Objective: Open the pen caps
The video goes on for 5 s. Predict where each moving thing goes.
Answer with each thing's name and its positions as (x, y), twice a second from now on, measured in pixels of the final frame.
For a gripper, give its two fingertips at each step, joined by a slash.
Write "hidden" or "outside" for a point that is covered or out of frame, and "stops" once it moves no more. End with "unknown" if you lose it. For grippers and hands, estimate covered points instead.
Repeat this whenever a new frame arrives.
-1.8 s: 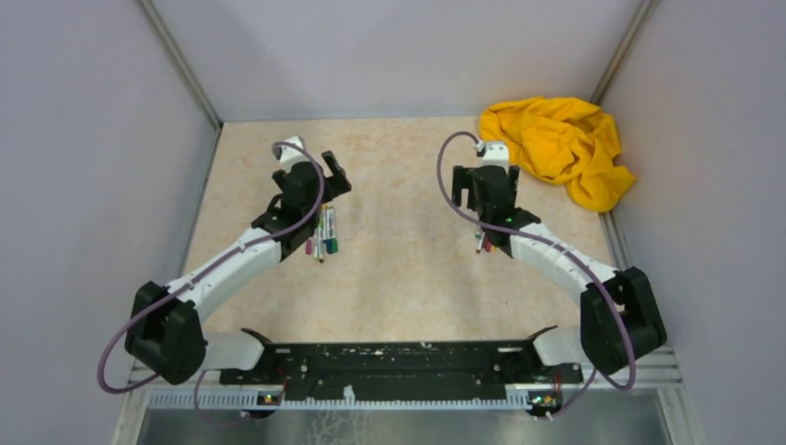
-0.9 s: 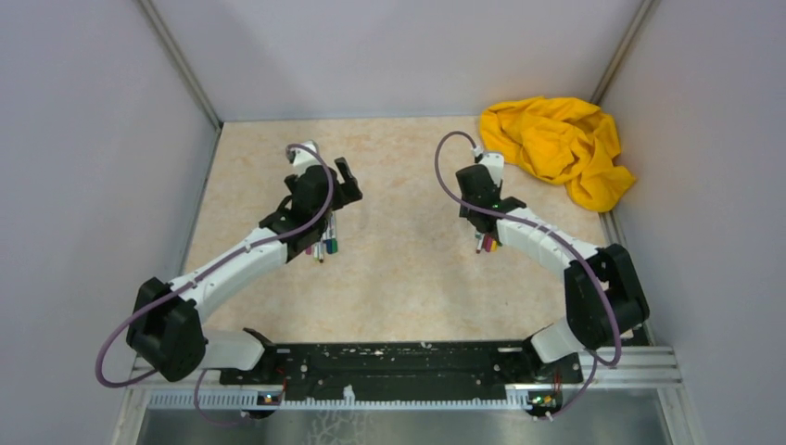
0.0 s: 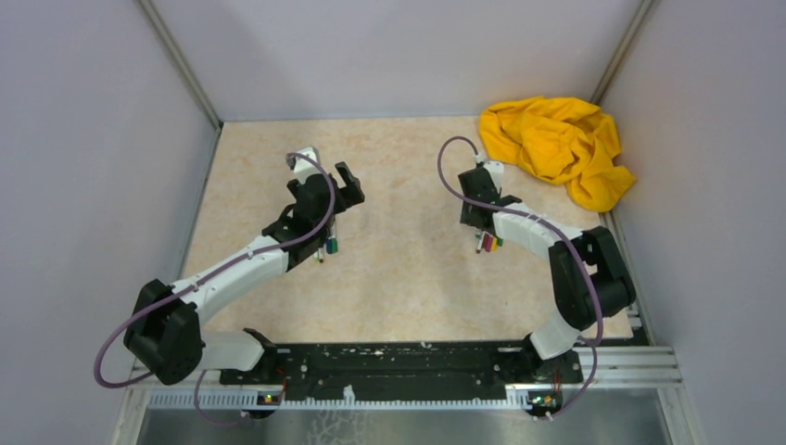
white pen with green end: (481, 219) (481, 219) (481, 219) (479, 219) (473, 221) (433, 224) (411, 223) (406, 221) stops
pale green pen cap: hidden hidden hidden hidden hidden (424, 210) (404, 209) (400, 208) (396, 206) (395, 206) hidden
robot's left gripper: (326, 191)/(356, 180) (326, 191)/(357, 180) (326, 192)/(357, 180) (326, 195)/(357, 184) (338, 194)/(368, 185) (372, 200)/(396, 190) (394, 212)/(407, 198) (400, 205)/(405, 199) stops
robot's right gripper: (472, 215)/(483, 217) (475, 218)/(486, 220) (473, 222)/(483, 224) (475, 224)/(478, 225) (473, 229)/(473, 229) (435, 231)/(435, 231) (414, 230)/(414, 230) (407, 229)/(407, 229) (406, 228)/(406, 228) (399, 227)/(403, 225) (393, 220)/(394, 220)

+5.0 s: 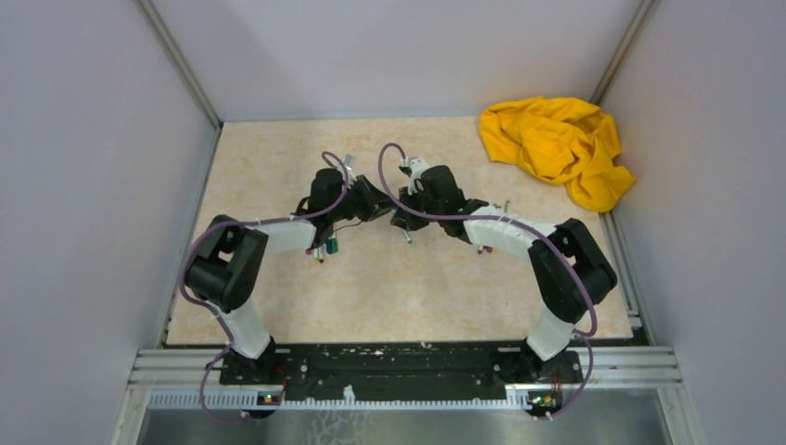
white pen with green end: (402, 222) (404, 220) (406, 221) (408, 222) (410, 222) (412, 224) (418, 271) (425, 265) (433, 232) (432, 216) (430, 214)
pale green pen cap: hidden hidden hidden hidden (403, 211) (404, 212) hidden hidden hidden (375, 195) (378, 197)
robot's left gripper: (399, 205)/(401, 203) (399, 200)/(401, 198) (400, 201)/(403, 199) (401, 206)/(403, 204) (403, 207)/(405, 204) (403, 206)/(407, 204) (360, 149)/(361, 149) (330, 132)/(330, 132) (347, 156)/(347, 156) (371, 192)/(374, 191) (373, 197)/(383, 195)
robot's right gripper: (393, 221)/(394, 220) (398, 218)/(399, 218) (401, 218)/(402, 217) (402, 222)/(403, 222) (405, 224)/(406, 224) (406, 225)/(406, 225) (413, 271)/(414, 271) (420, 278)/(421, 278) (430, 233)/(431, 233) (431, 216)/(432, 216) (422, 207)/(429, 206)

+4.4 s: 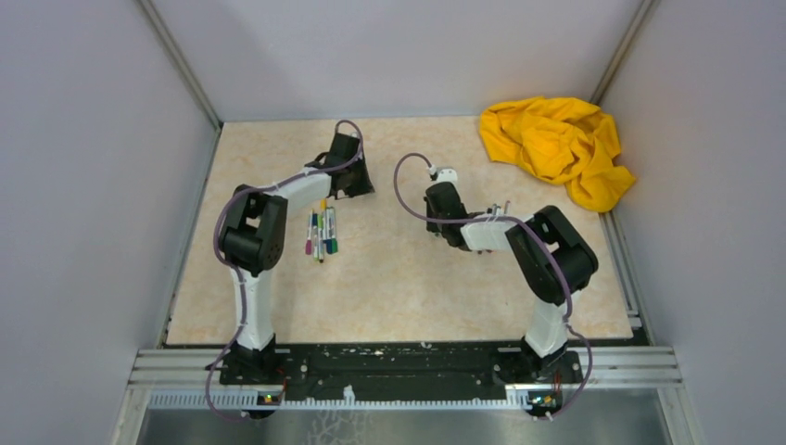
white pen with black end: (485, 230) (485, 230) (485, 230) (485, 230) (485, 230) (485, 230) (480, 229) (464, 228) (443, 221) (415, 209) (406, 207)
black pen cap: (489, 214) hidden hidden hidden hidden hidden hidden hidden (436, 203) (408, 190) (400, 188)
robot's left gripper: (369, 191)/(372, 190) (373, 197)/(383, 195) (362, 195)/(380, 191) (354, 168)/(382, 162) (360, 167)/(387, 159) (361, 168)/(387, 161) (361, 170)/(387, 163) (363, 170)/(389, 163) (388, 178)/(408, 170) (400, 191)/(415, 182) (405, 192)/(414, 186)
robot's right gripper: (432, 217)/(433, 217) (423, 207)/(429, 207) (425, 207)/(436, 207) (455, 205)/(471, 207) (474, 218)/(487, 219) (476, 224)/(488, 226) (476, 229)/(486, 230) (478, 231)/(478, 231) (439, 221)/(439, 221) (411, 208)/(411, 208) (404, 208)/(404, 208)

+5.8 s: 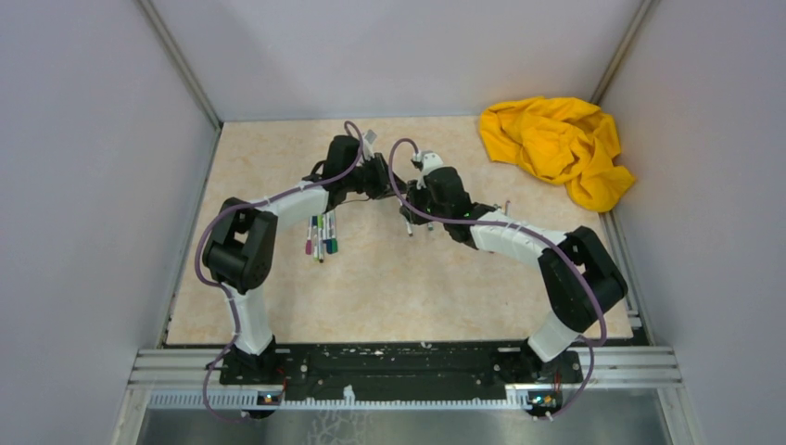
white pen with black end: (404, 209) (403, 209) (409, 240) (423, 215) (438, 215) stops
black pen cap: (398, 188) (398, 188) (379, 144) (376, 172) (367, 189) stops
robot's left gripper: (407, 190)/(409, 189) (407, 190)/(409, 189) (384, 145)/(385, 144) (378, 176)/(381, 175) (364, 188)/(367, 188) (363, 195)/(371, 195) (364, 196)/(373, 195) (353, 173)/(372, 171) (374, 173)/(396, 172) (383, 174)/(404, 174) (384, 173)/(405, 173)
robot's right gripper: (401, 209)/(403, 209) (399, 209)/(399, 209) (407, 239)/(408, 239) (426, 207)/(426, 207) (437, 212)/(438, 212) (437, 211)/(439, 211) (432, 209)/(439, 208) (443, 197)/(452, 197) (474, 214)/(483, 215) (485, 212)/(494, 213) (487, 215)/(497, 216)

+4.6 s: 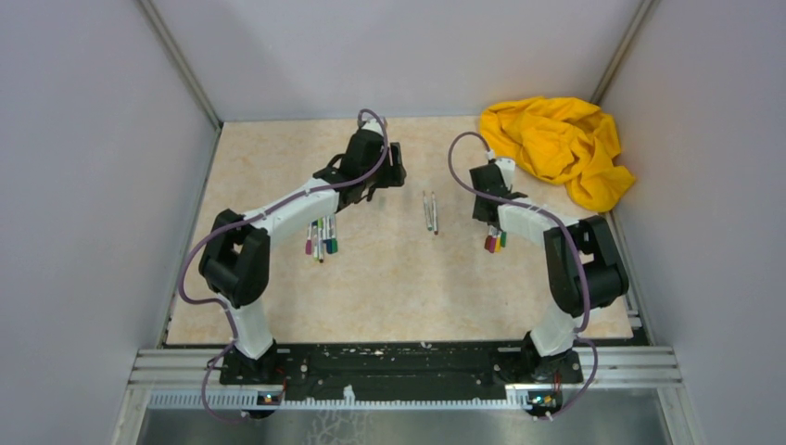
white pen with brown tip: (491, 227) (491, 227) (489, 225) (473, 214) (442, 194) (428, 186) (424, 187) (422, 189) stops
brown pen cap: (488, 243) (488, 243) (485, 241) (469, 230) (440, 212) (428, 206) (424, 207) (421, 209) stops
robot's left gripper: (383, 174)/(405, 174) (384, 173)/(405, 173) (384, 174)/(405, 174) (382, 180)/(404, 181) (405, 205)/(422, 205) (418, 207)/(432, 205) (424, 210)/(430, 209) (427, 209)/(427, 209) stops
robot's right gripper: (485, 212)/(495, 213) (487, 215)/(496, 217) (487, 214)/(493, 215) (482, 213)/(482, 213) (442, 179)/(442, 179) (427, 172)/(427, 172) (424, 173)/(424, 173) (421, 175)/(421, 175) (418, 178)/(420, 178) (416, 181)/(419, 182) (416, 184)/(416, 184)

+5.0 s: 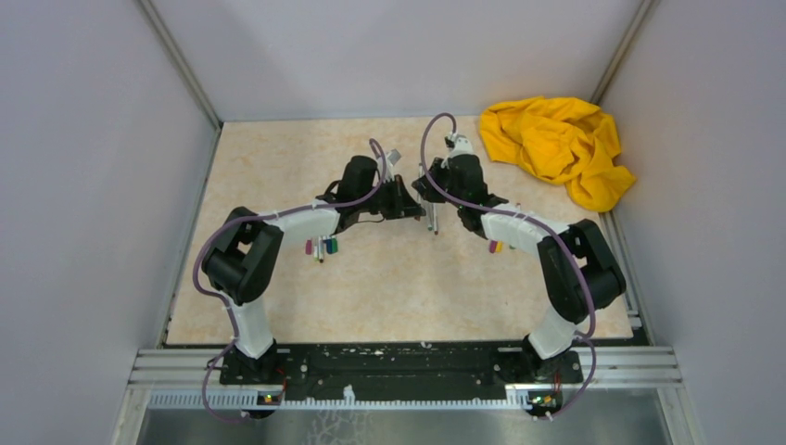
white pen with brown tip: (419, 193) (413, 183) (418, 182) (430, 186) (440, 196) (442, 209) (443, 214) stops
brown pen cap: (418, 214) (411, 223) (402, 223) (393, 217) (385, 214) stops
robot's left gripper: (425, 213)/(425, 213) (415, 216)/(415, 216) (404, 242)/(404, 242) (397, 196)/(397, 196) (382, 207)/(386, 207) (378, 208)/(387, 206) (376, 194)/(392, 191) (376, 193)/(393, 190) stops
robot's right gripper: (415, 184)/(416, 184) (407, 184)/(408, 184) (414, 128)/(414, 128) (432, 165)/(432, 165) (438, 188)/(438, 188) (440, 199)/(441, 199) (439, 210)/(445, 210) (445, 206)/(453, 206) (478, 205)/(485, 206) (490, 214)/(498, 215) (495, 215)/(503, 217)

